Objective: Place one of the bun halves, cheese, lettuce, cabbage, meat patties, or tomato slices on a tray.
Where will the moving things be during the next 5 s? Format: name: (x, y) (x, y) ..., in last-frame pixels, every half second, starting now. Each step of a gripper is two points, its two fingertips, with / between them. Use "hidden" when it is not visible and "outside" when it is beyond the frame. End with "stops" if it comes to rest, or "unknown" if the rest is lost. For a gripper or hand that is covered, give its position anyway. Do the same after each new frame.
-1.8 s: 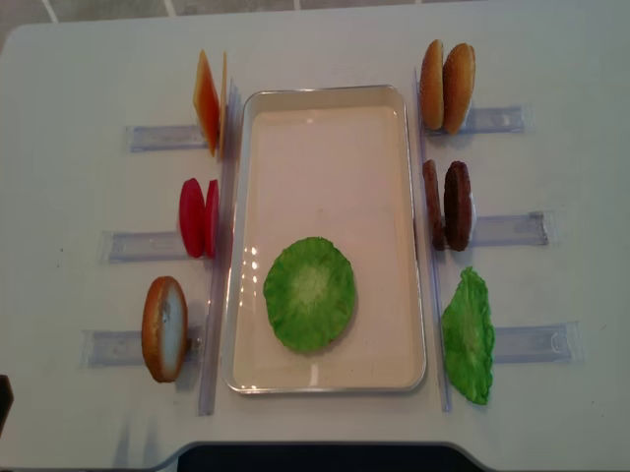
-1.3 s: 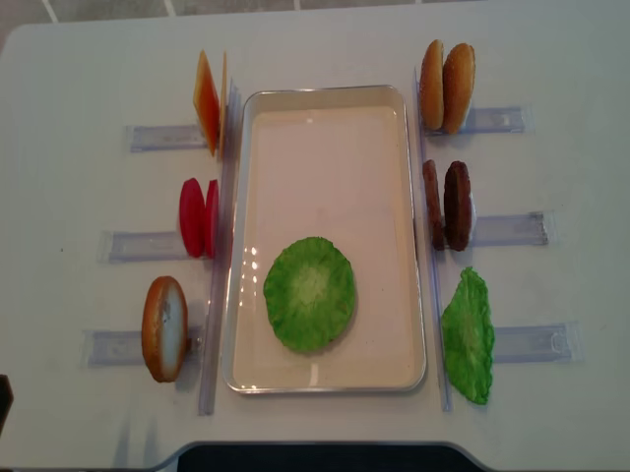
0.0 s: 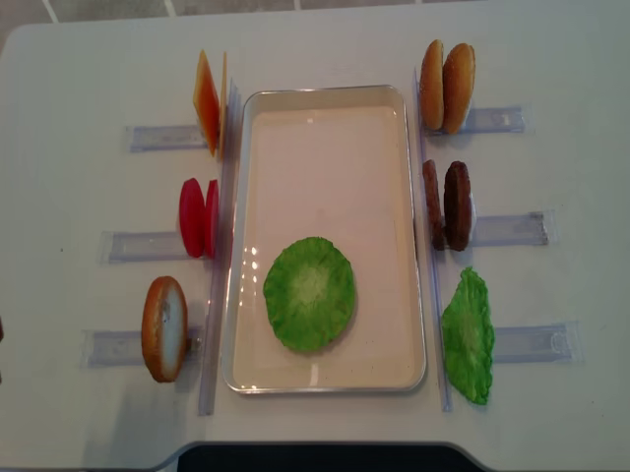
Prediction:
red tomato slice: (212, 218) (212, 218) (212, 218) (212, 218) (212, 218) (212, 218) (212, 218) (212, 218) (210, 218) (209, 218) (199, 192)
black robot gripper: outside outside (80, 143)/(43, 151) (135, 149)/(93, 159) (194, 164)/(147, 174) (214, 180)/(169, 190) (227, 197)/(184, 205) (236, 214)/(194, 219) (231, 222)/(202, 224) (216, 221)/(204, 219) (204, 194)/(193, 192)

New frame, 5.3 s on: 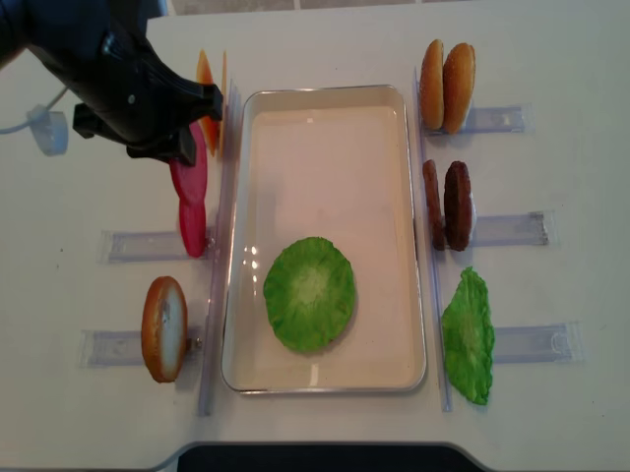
red tomato slice: (188, 163) (158, 218) (154, 269) (280, 226) (296, 248) (307, 279) (309, 297) (306, 304) (304, 306) (304, 303) (304, 296)
black robot gripper: (191, 164)/(181, 163) (160, 211)/(150, 213) (156, 264)/(148, 269) (280, 219)/(272, 226) (294, 242)/(288, 249) (306, 274)/(300, 281) (309, 292)/(303, 299) (307, 299)/(301, 305) (308, 299)/(298, 310) (314, 284)/(294, 301) (302, 247)/(275, 262)

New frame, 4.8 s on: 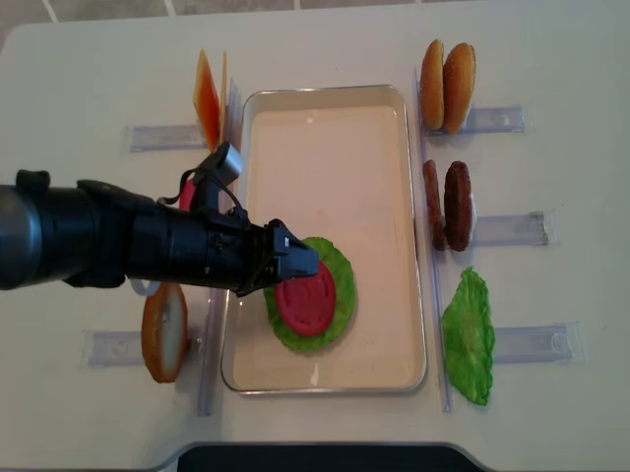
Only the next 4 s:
black robot gripper: (318, 262)/(293, 281) (279, 226)/(247, 233) (216, 170)/(175, 165) (136, 148)/(93, 149) (86, 197)/(39, 197) (38, 295)/(5, 297) (12, 389)/(0, 395) outside outside

